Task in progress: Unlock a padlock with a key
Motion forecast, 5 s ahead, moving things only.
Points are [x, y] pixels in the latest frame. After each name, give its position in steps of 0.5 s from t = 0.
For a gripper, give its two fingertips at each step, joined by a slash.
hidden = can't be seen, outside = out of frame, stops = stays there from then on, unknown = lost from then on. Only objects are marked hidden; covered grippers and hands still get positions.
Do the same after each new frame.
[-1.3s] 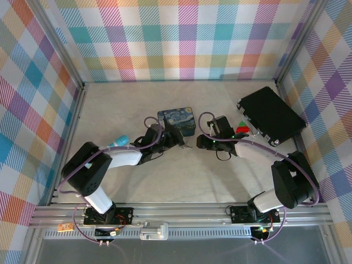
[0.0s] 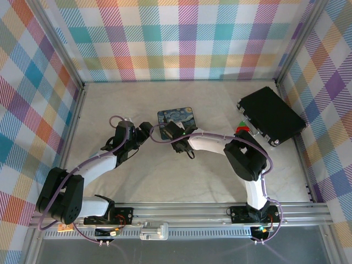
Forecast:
robot's left gripper: [140, 133]/[149, 124] [138, 132]/[146, 123] [141, 131]/[149, 122] [147, 121]/[155, 113] [148, 121]/[156, 113] [149, 119]/[157, 112] [151, 120]/[159, 114] [157, 124]/[164, 119] [156, 124]/[164, 118] [155, 129]/[159, 125] [167, 132]/[169, 129]
robot's right gripper: [181, 143]/[186, 141] [180, 143]/[186, 140] [182, 143]/[185, 142] [186, 142]/[186, 142] [177, 142]/[184, 137] [181, 138]/[184, 136] [184, 138]/[185, 136] [180, 137]/[181, 136] [177, 139]/[178, 138] stops

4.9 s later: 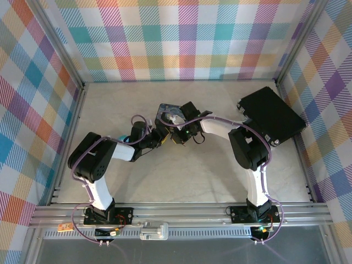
small black padlock: [173, 136] [173, 136] [173, 136] [172, 136] [171, 137] [168, 142] [164, 148] [162, 154] [163, 158] stops
small silver keys on a ring: [182, 143] [182, 143] [181, 142] [181, 142] [179, 142] [175, 148] [170, 154] [167, 160] [168, 164] stops
robot's left gripper: [166, 133]/[169, 129] [170, 129]/[170, 128] [169, 129]/[169, 129] [169, 129]/[169, 129] [166, 129]/[166, 129] [159, 129]/[159, 129] [157, 130]/[157, 130] [160, 149]/[160, 149] [152, 148]/[165, 144] [109, 124]/[127, 119] [104, 128]/[122, 124]
robot's right gripper: [174, 139]/[175, 138] [174, 139]/[175, 138] [176, 134]/[185, 131] [183, 116]/[195, 117] [184, 116]/[195, 120] [185, 116]/[195, 121] [185, 114]/[200, 116] [204, 132]/[220, 130] [212, 131]/[228, 128] [233, 131]/[248, 131] [234, 128]/[253, 128]

